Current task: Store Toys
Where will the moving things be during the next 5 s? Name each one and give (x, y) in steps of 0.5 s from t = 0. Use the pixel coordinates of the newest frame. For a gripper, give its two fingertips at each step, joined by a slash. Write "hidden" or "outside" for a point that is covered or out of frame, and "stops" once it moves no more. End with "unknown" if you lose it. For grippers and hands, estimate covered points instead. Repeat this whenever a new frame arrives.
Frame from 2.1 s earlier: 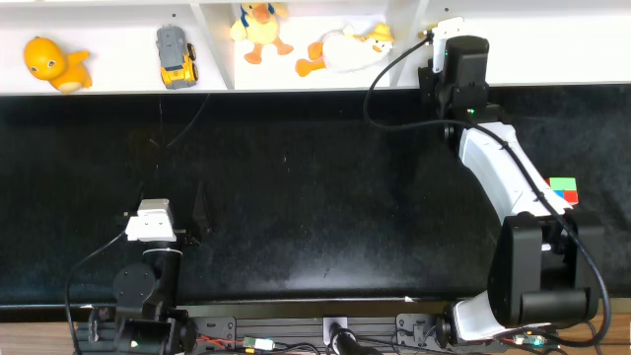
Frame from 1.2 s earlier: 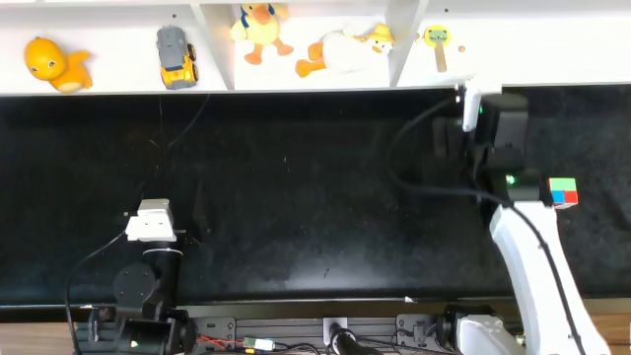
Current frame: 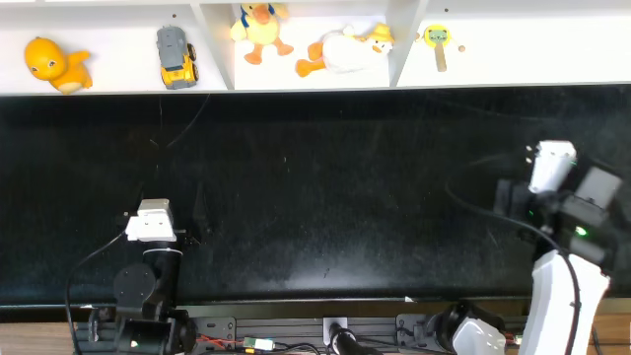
multicolored puzzle cube: hidden (558, 193) (558, 193) (558, 193) (558, 193) (558, 193) (558, 193) (558, 193) (555, 189) (572, 120) (573, 73)
robot's right gripper: (507, 193)/(563, 194) (538, 234)/(593, 238) (570, 210)/(625, 216) (548, 192)/(597, 194) (537, 192)/(584, 193) (535, 193)/(581, 195) (537, 197)/(574, 199) (546, 193)/(575, 195) (545, 189)/(568, 191) (563, 127)/(590, 125) (568, 71)/(598, 66)

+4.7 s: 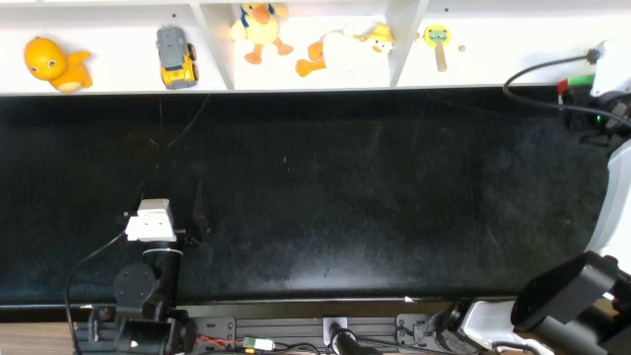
multicolored puzzle cube: (579, 92) (570, 61) (549, 52) (544, 52) stops
robot's right gripper: (568, 96)/(598, 92) (559, 65)/(587, 61) (539, 53)/(564, 49) (527, 55)/(579, 46) (521, 74)/(573, 66) (502, 108)/(557, 99) (420, 121)/(474, 109) (423, 163)/(476, 162) (423, 180)/(473, 179) (454, 173)/(508, 180) (453, 174)/(506, 180)

